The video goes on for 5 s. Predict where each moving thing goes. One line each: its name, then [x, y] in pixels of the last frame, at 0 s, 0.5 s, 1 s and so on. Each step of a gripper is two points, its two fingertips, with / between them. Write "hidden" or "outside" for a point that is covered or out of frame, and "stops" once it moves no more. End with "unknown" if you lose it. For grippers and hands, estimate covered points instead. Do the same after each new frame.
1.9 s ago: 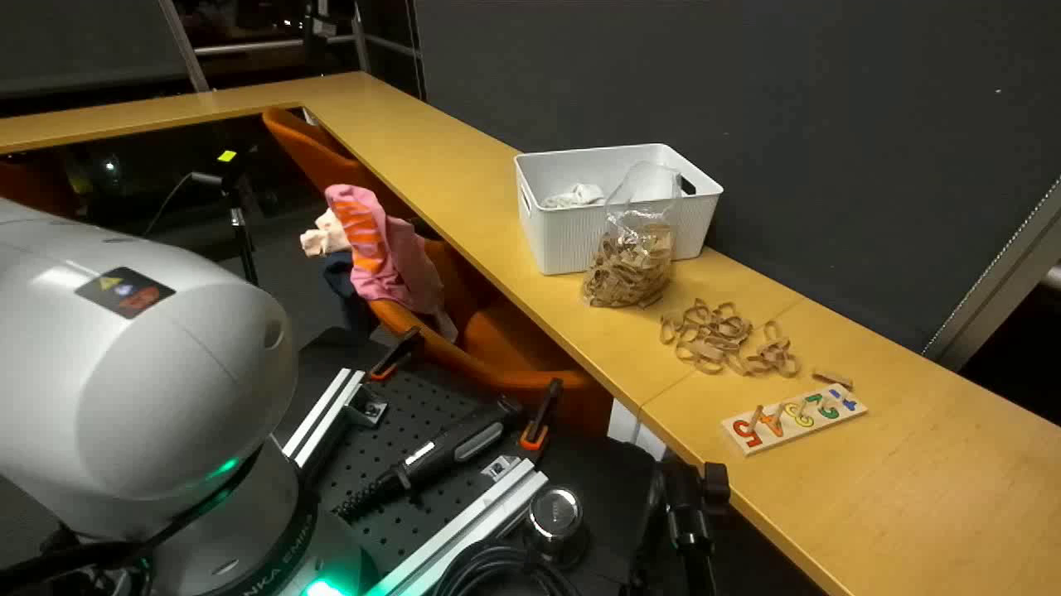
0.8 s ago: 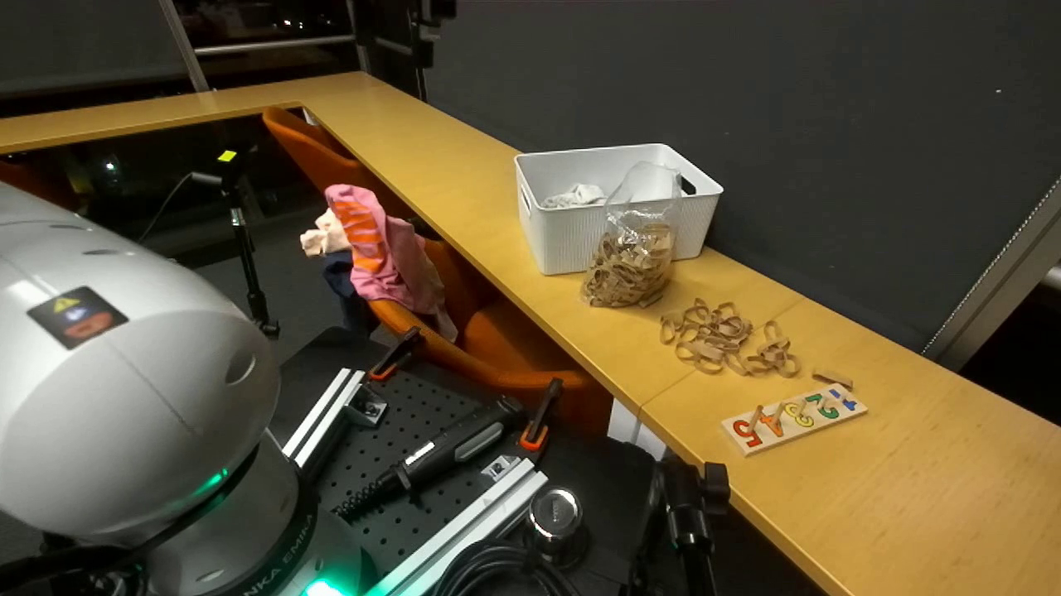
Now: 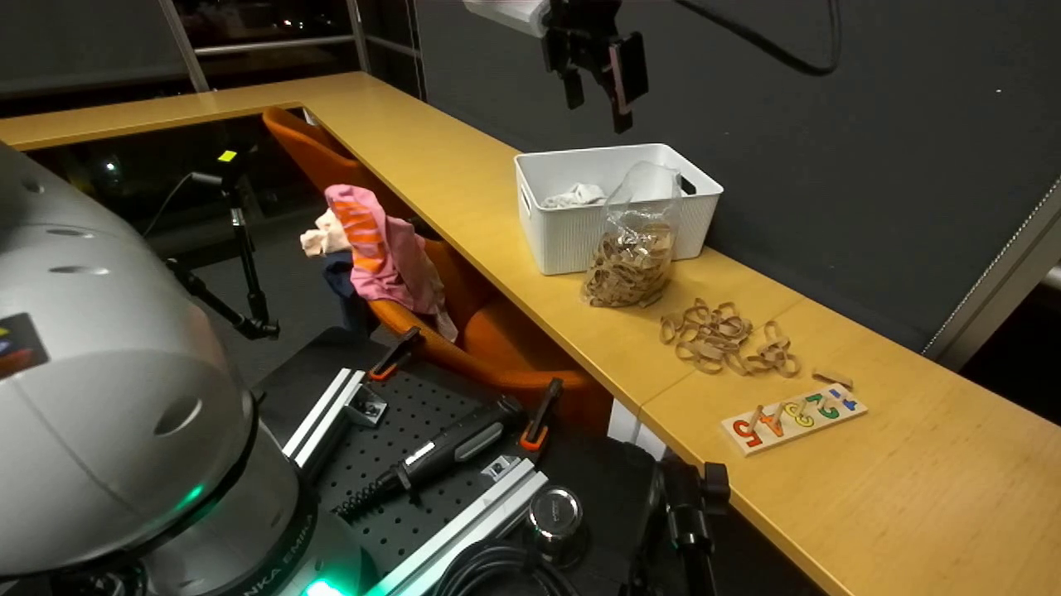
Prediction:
gripper: [624, 128]/[580, 107] [632, 129]/[589, 104] [664, 143]/[631, 116] [704, 193]/[681, 166] [721, 254]/[707, 226] [722, 295]/[714, 266] [715, 309]/[708, 280] [721, 309]/[714, 281] [716, 351]/[711, 323] [720, 357]/[718, 332] [721, 349]/[721, 343]

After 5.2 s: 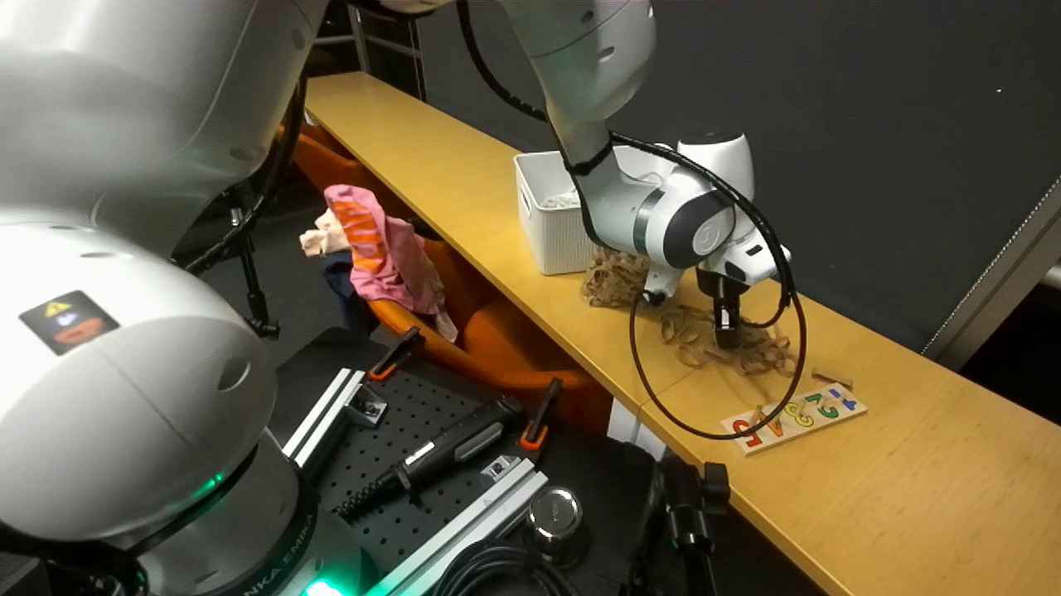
tan rubber band bunch: [728, 343] [745, 302] [713, 240] [688, 198] [667, 170] [661, 176] [665, 189] [651, 216] [648, 230] stops
gripper: [730, 345]/[730, 340] [751, 306]/[751, 300] [708, 243]/[706, 237] [695, 195]/[693, 190] [669, 165]/[666, 160] [661, 181]/[658, 177] [670, 189]/[661, 174] [678, 207]/[659, 172] [700, 232]/[681, 190] [750, 264]/[737, 215] [737, 282]/[729, 236]

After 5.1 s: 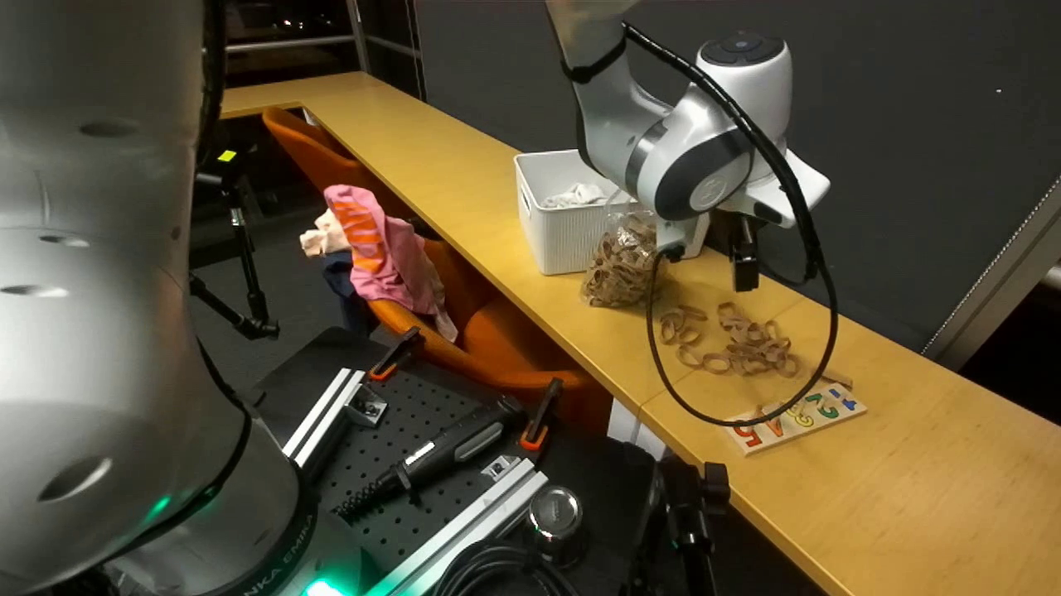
tan rubber band bunch: [754, 346] [754, 346] [754, 346] [754, 346] [752, 350] [752, 343] [754, 308] [740, 233] [709, 183] [666, 188] [654, 204]
gripper: [743, 287]/[735, 242] [765, 335]/[759, 292] [754, 352]/[749, 312] [746, 362]/[742, 325] [744, 361]/[742, 340] [744, 347]/[743, 345] [750, 312]/[750, 309] [739, 231]/[738, 228] [702, 173]/[701, 170] [660, 189]/[659, 187] [648, 210]/[647, 208]

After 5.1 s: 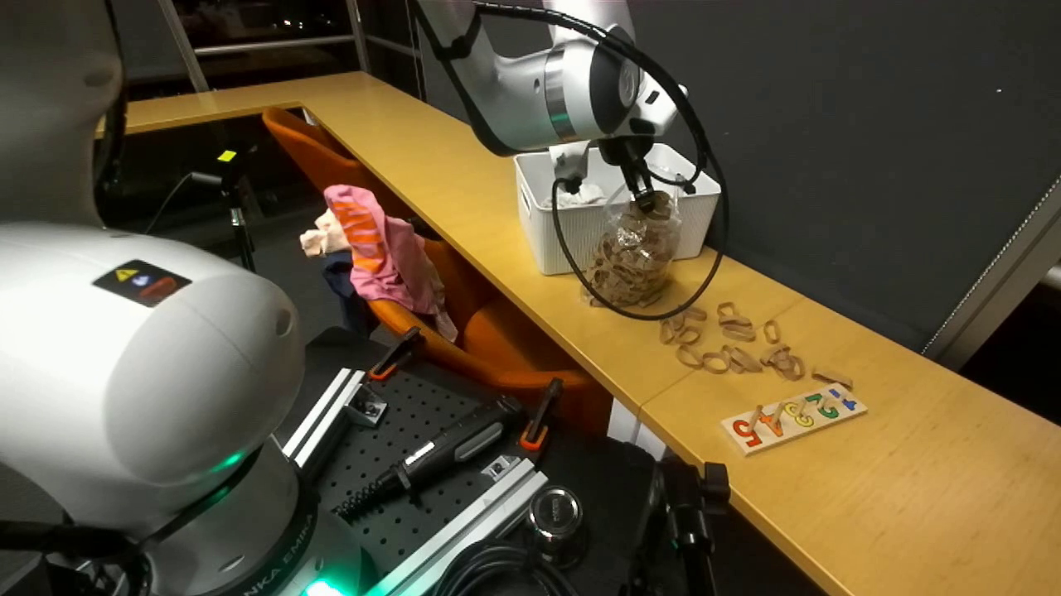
gripper: [647, 209]/[646, 207] [645, 192]/[643, 190] [648, 190]/[640, 175] [660, 192]/[644, 158] [702, 256]/[693, 215] [731, 308]/[729, 261] [700, 315]/[699, 272] [711, 348]/[709, 306] [704, 355]/[699, 316] [690, 361]/[685, 324] [690, 355]/[685, 333]

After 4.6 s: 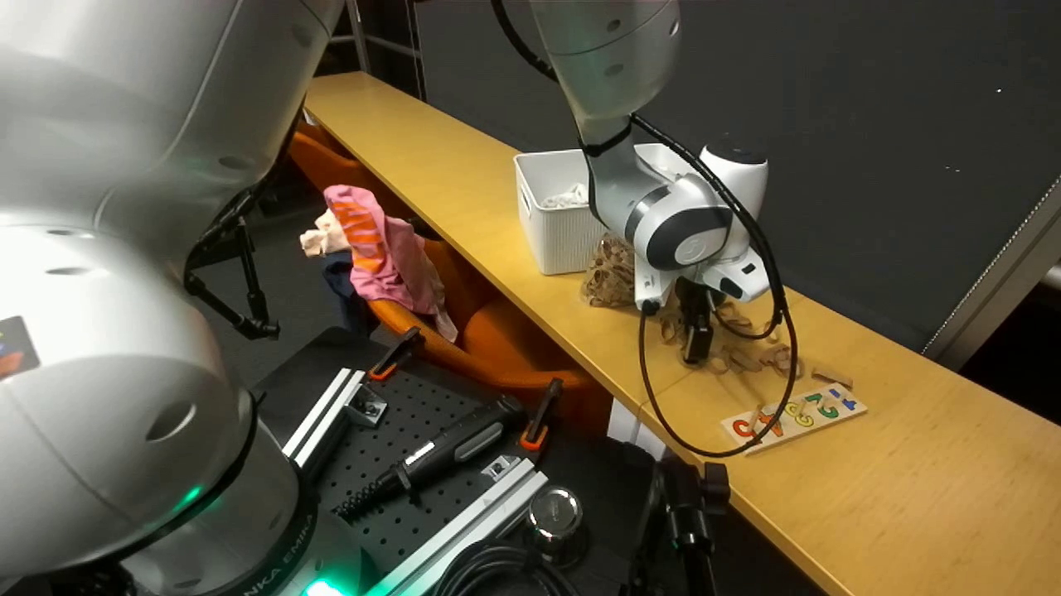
tan rubber band bunch: [683, 339] [692, 342] [696, 336] [700, 323] [704, 280] [706, 238] [694, 201] [665, 197] [647, 210] [645, 219] hidden
gripper: [690, 362]/[684, 325] [689, 351]/[686, 333] [690, 338]/[690, 337] [698, 329]/[698, 328] [714, 296]/[713, 295] [708, 237]/[708, 235] [699, 196]/[699, 194] [661, 189]/[660, 188] [653, 211]/[647, 194] [675, 217]/[660, 178] [712, 240]/[698, 196]

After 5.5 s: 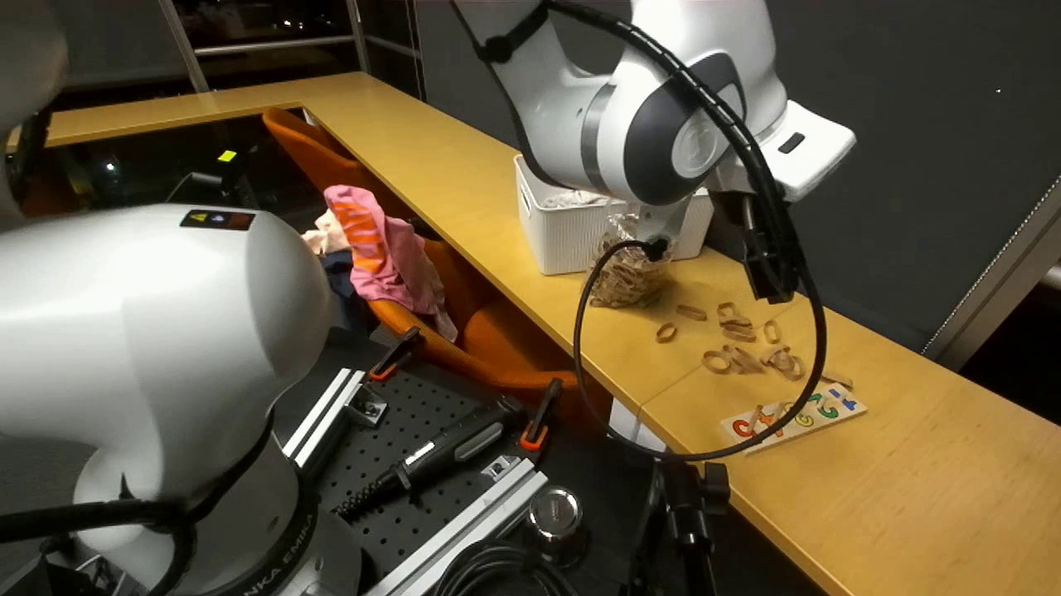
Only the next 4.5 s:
gripper: [780, 296]/[773, 241] [768, 269]/[765, 219] [761, 303]/[763, 256] [789, 348]/[788, 305] [774, 350]/[773, 310] [763, 362]/[762, 323] [774, 373]/[773, 335] [777, 375]/[776, 355] [778, 354]/[778, 352] [758, 336]/[758, 333]

